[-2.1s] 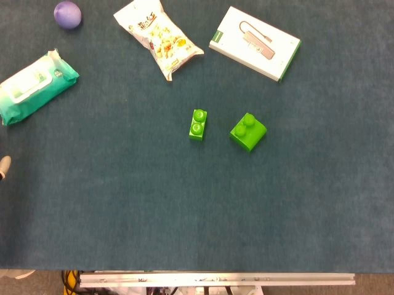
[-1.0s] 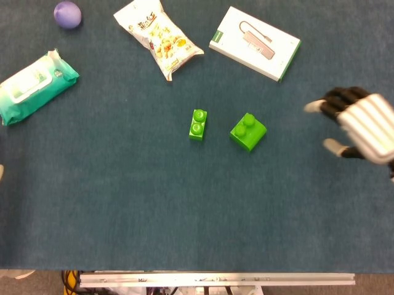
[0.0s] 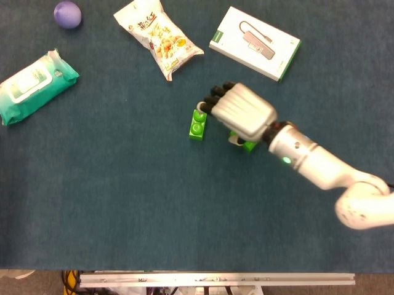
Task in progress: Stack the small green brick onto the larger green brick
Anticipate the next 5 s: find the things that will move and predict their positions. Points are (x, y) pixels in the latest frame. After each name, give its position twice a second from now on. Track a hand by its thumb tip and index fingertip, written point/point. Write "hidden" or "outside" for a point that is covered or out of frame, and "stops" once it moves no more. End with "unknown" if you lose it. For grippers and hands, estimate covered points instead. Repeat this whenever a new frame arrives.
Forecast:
small green brick: (198, 125) (198, 125) (198, 125) (197, 124) (193, 121) (191, 119) (192, 118) (195, 114) (215, 114) (242, 118) (248, 120)
right robot hand: (230, 139)/(200, 111) (215, 138)/(183, 113) (211, 136)/(177, 113) (203, 132)/(167, 112) (198, 127)/(164, 106) (196, 124)/(170, 108) (197, 122)/(183, 112) (200, 118)/(187, 108) (220, 119)/(207, 108) (247, 123)/(235, 111) (253, 125)/(242, 114)

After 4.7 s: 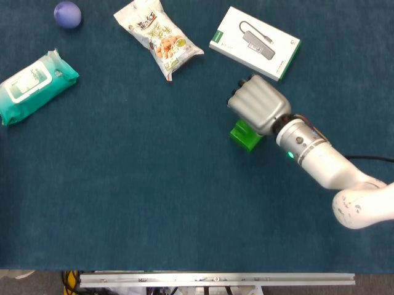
small green brick: (249, 120) (248, 121) (248, 122) (249, 123) (250, 124) (251, 125) (254, 126) (255, 127) stops
larger green brick: (248, 132) (248, 132) (248, 132) (249, 133) (250, 134) (252, 135) (254, 135) (256, 136) (257, 136) stops
right robot hand: (254, 125)/(242, 113) (253, 126)/(241, 114) (253, 127)/(241, 115) (254, 128)/(242, 116) (253, 129)/(242, 117) (255, 130)/(243, 119) (258, 131)/(246, 120) (259, 132)/(247, 121) stops

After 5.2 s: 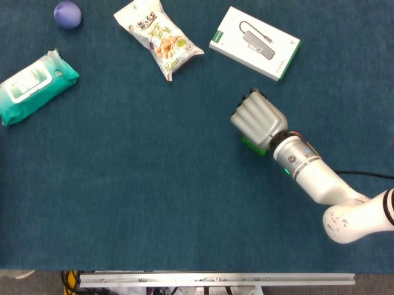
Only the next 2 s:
right robot hand: (260, 134)/(248, 124) (261, 135)/(249, 125) (266, 135)/(221, 103) (313, 111)/(287, 78) outside

